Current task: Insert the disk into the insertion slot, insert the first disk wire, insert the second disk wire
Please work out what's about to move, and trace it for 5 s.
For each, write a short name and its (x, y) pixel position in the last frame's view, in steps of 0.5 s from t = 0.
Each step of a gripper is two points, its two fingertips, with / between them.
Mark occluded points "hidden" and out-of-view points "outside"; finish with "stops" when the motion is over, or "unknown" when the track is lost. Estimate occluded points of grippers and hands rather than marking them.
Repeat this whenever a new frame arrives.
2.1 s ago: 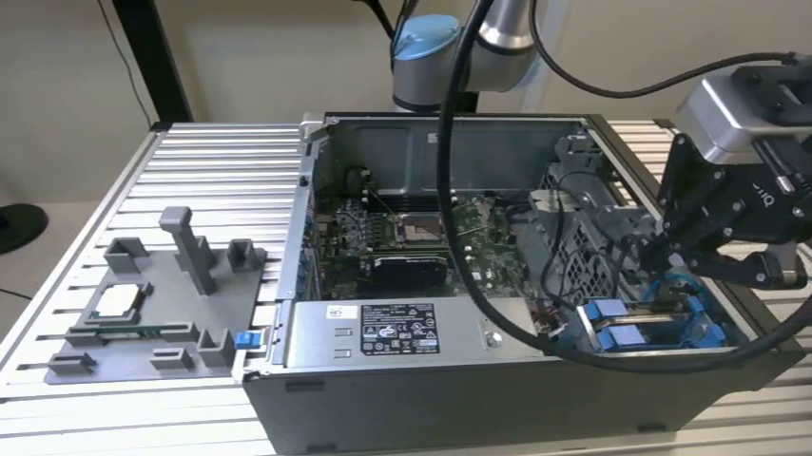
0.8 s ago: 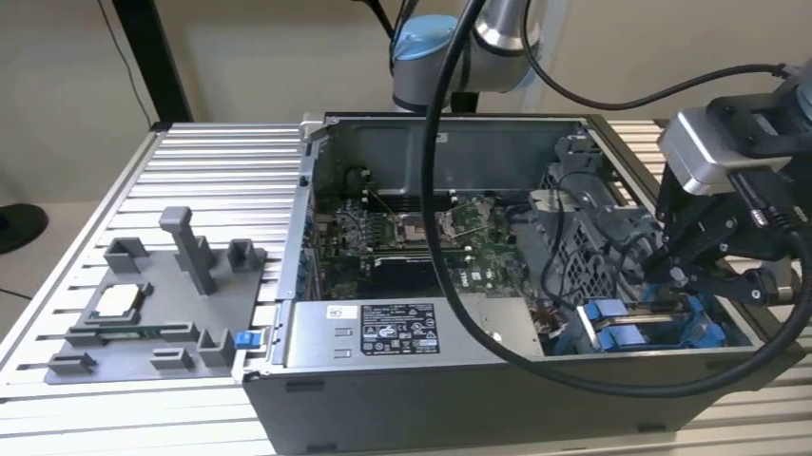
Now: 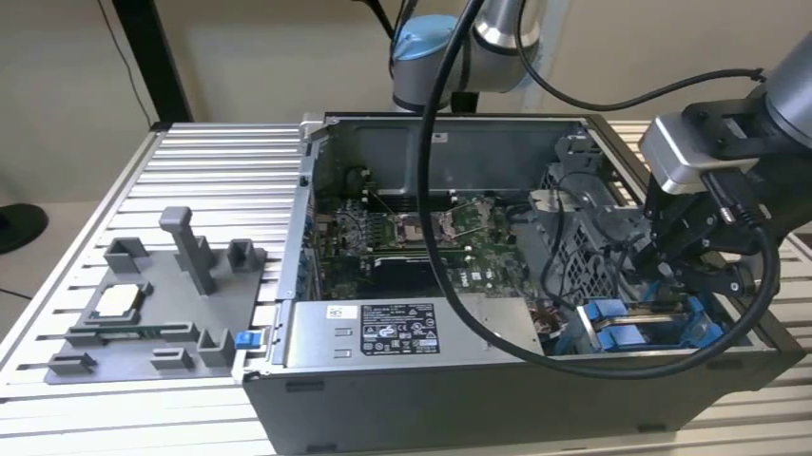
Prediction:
gripper: (646, 267)/(646, 267) (646, 267)/(646, 267) (646, 267)/(646, 267) (646, 267)/(646, 267) (646, 267)/(646, 267) (644, 268)/(644, 268) (641, 272)/(641, 272) (640, 276)/(640, 276) (643, 282)/(643, 282) (654, 292)/(654, 292) (658, 290)/(658, 290)

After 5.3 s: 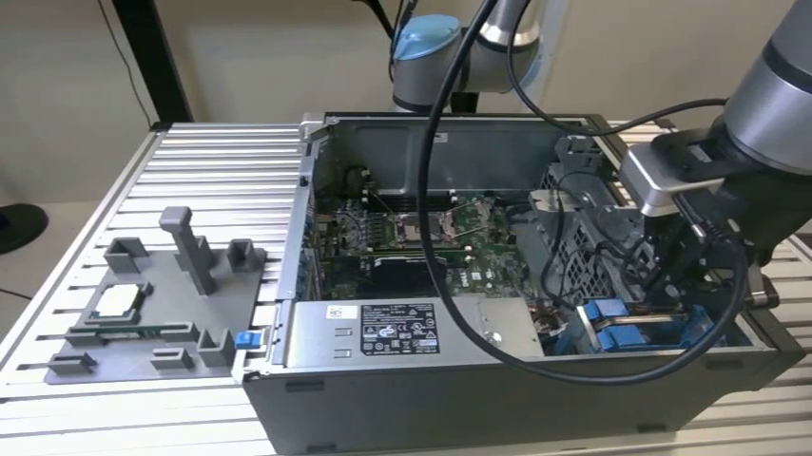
gripper: (657, 290)/(657, 290) (656, 291)/(656, 291) (655, 292)/(655, 292) (654, 293)/(654, 293) (652, 295)/(652, 295) (650, 298)/(650, 298) (635, 251)/(682, 330) (645, 235)/(697, 315) (655, 217)/(712, 299) (664, 204)/(723, 286) (665, 201)/(726, 283)

